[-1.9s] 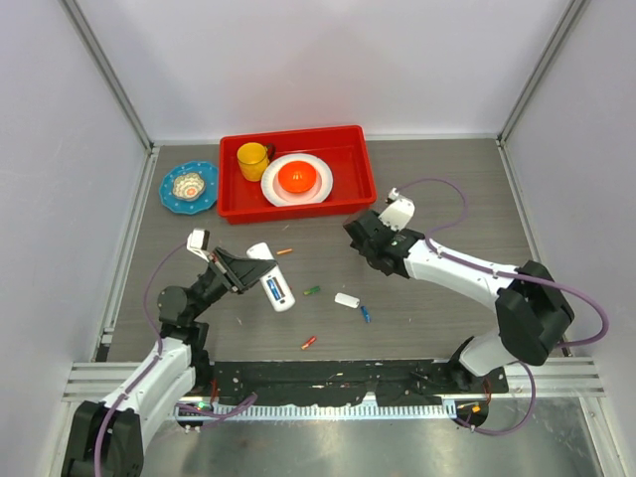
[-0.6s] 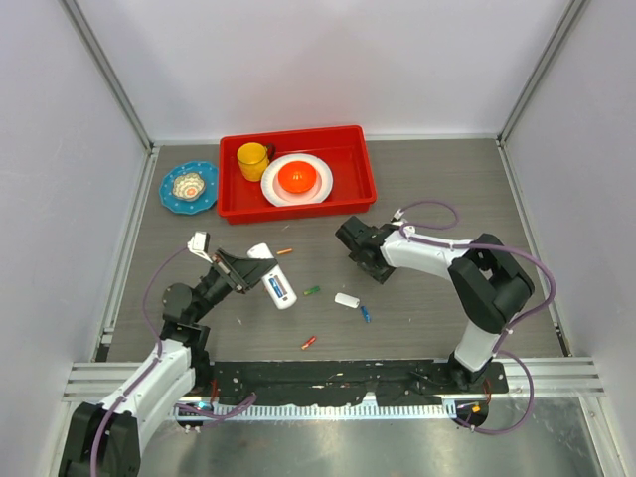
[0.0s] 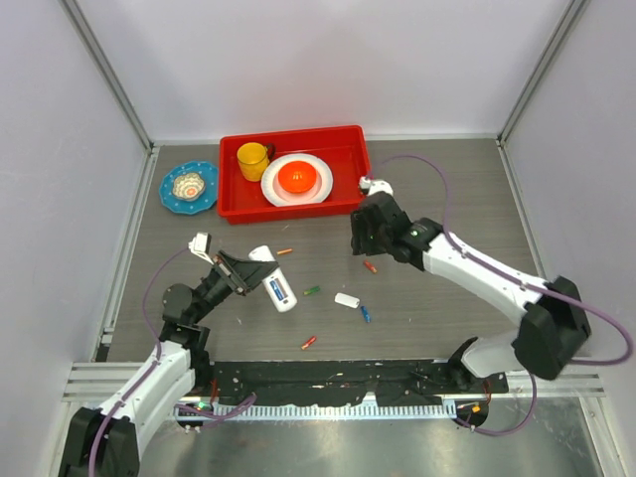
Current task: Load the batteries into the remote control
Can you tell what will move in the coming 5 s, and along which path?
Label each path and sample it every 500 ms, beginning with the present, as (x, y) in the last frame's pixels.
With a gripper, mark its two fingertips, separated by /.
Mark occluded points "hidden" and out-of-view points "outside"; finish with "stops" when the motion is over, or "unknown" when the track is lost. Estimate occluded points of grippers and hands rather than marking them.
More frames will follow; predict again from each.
white remote control: (273, 278) (280, 284) (282, 286) (282, 287) (282, 288) (282, 288) (283, 289) (285, 288) (292, 282) (303, 275) (307, 272)
red-orange battery: (371, 267) (371, 267) (371, 267) (371, 267) (371, 267) (370, 267) (369, 268) (366, 266) (360, 254) (340, 281) (325, 283)
robot's left gripper: (276, 263)/(276, 262) (288, 271)/(287, 270) (288, 271)/(288, 271) (288, 271)/(287, 271) (287, 273)/(287, 273) (287, 273)/(287, 273) (288, 274)/(288, 274) (289, 275)/(289, 274) (298, 267)/(299, 266) (308, 261)/(308, 259) (313, 258)/(313, 256)
robot's right gripper: (354, 245)/(370, 242) (354, 268)/(362, 264) (362, 264)/(376, 258) (362, 264)/(373, 259) (364, 266)/(371, 263) (366, 266)/(369, 265) (362, 267)/(370, 264) (365, 265)/(366, 265) (357, 245)/(358, 245) (337, 269)/(338, 268) (321, 273)/(322, 272)

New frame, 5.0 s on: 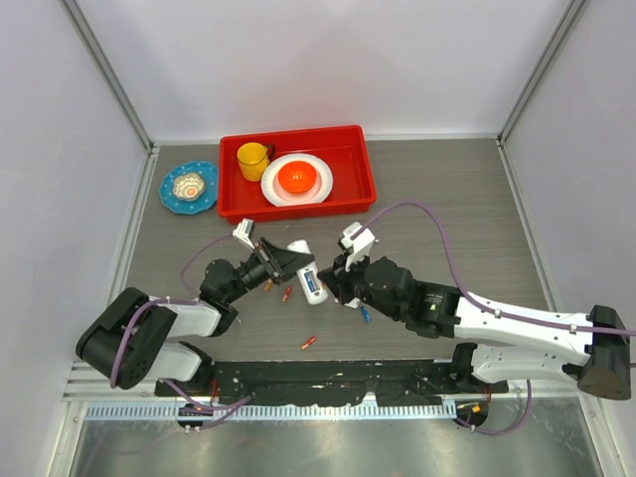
robot's right gripper: (321, 273)/(322, 272) (316, 266)/(317, 266) (315, 270)/(316, 269) (315, 275)/(316, 274) (313, 277)/(315, 275) (309, 279)/(317, 275) (308, 279)/(318, 274) (310, 279)/(322, 273) (311, 279)/(328, 271) (306, 276)/(332, 264) (326, 243)/(355, 241)

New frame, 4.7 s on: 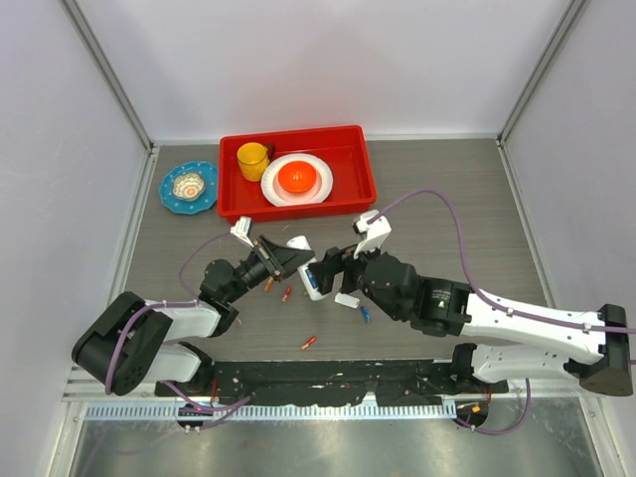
robot's right gripper: (311, 263)/(342, 252) (318, 256)/(341, 257) (307, 263)/(324, 266) (308, 263)/(325, 268) (307, 263)/(323, 269) (305, 262)/(320, 269) (306, 263)/(319, 270) (306, 266)/(318, 272) stops

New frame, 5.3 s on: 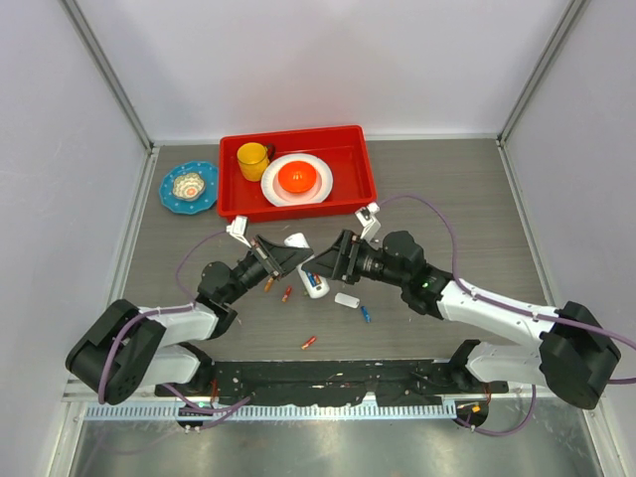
white remote control: (307, 265) (309, 268) (308, 267) (307, 266) (306, 267) (297, 274) (284, 286) (287, 289) stops
red-orange battery: (317, 277) (318, 280) (317, 279) (315, 278) (313, 278) (305, 285) (293, 299) stops
robot's left gripper: (310, 250)/(311, 249) (313, 253)/(313, 252) (313, 253)/(313, 251) (312, 252)/(312, 250) (312, 252)/(312, 251) (301, 259)/(300, 258) (289, 270)/(289, 271) (292, 273)/(292, 274) stops
robot's right gripper: (303, 267)/(316, 270) (306, 274)/(317, 274) (310, 276)/(314, 277) (308, 274)/(314, 275) (327, 254)/(340, 255) (357, 280)/(374, 276) (348, 299)/(367, 286) (345, 303)/(362, 288) (345, 307)/(359, 294) (344, 302)/(353, 295) (334, 293)/(350, 287)

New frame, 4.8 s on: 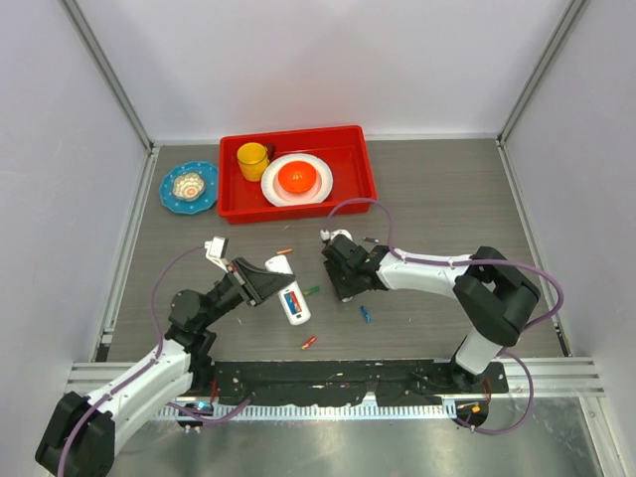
white remote control: (288, 289) (288, 289) (288, 289) (288, 289) (291, 283) (297, 272) (301, 263) (305, 267) (309, 270) stops
red-orange battery: (295, 301) (295, 301) (295, 301) (295, 301) (299, 294) (306, 281) (311, 270) hidden hidden hidden hidden
white battery cover: (345, 295) (344, 294) (343, 293) (343, 293) (342, 288) (342, 279) (339, 271) hidden hidden hidden hidden
robot's left gripper: (293, 274)/(292, 274) (293, 274)/(293, 275) (293, 274)/(293, 275) (293, 274)/(293, 275) (293, 273)/(293, 273) (296, 261)/(297, 259) (304, 249)/(305, 247) (308, 257)/(309, 254) (312, 258)/(314, 255) stops
robot's right gripper: (339, 294)/(349, 290) (336, 295)/(351, 288) (339, 298)/(351, 289) (338, 297)/(349, 291) (341, 297)/(349, 292) (353, 272)/(363, 268) (341, 281)/(350, 276) (322, 282)/(332, 277) (318, 288)/(326, 282) stops

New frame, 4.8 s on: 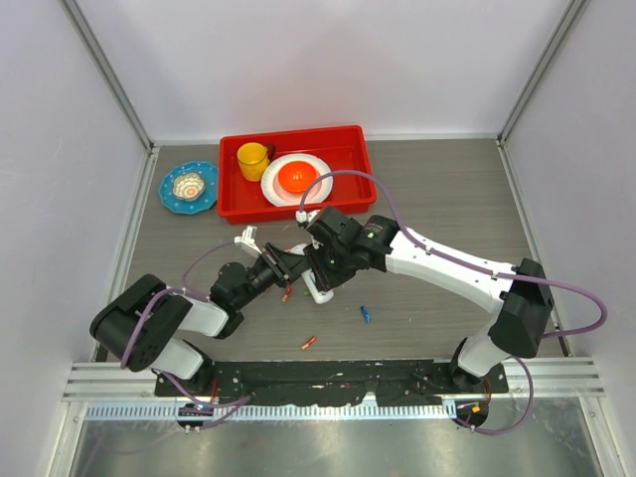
robot's left gripper: (315, 260)/(316, 258) (316, 261)/(317, 259) (316, 261)/(317, 259) (317, 263)/(319, 261) (319, 265)/(321, 262) (320, 266)/(322, 263) (322, 266)/(324, 264) (325, 266)/(327, 263) (324, 259)/(324, 256) (331, 261)/(331, 258) (331, 262)/(331, 259)
robot's right gripper: (320, 288)/(329, 283) (320, 289)/(329, 283) (318, 290)/(327, 285) (320, 291)/(329, 285) (321, 292)/(330, 286) (317, 292)/(332, 283) (309, 289)/(331, 277) (312, 278)/(338, 264) (341, 275)/(363, 269) (329, 275)/(342, 272) (326, 285)/(336, 282)

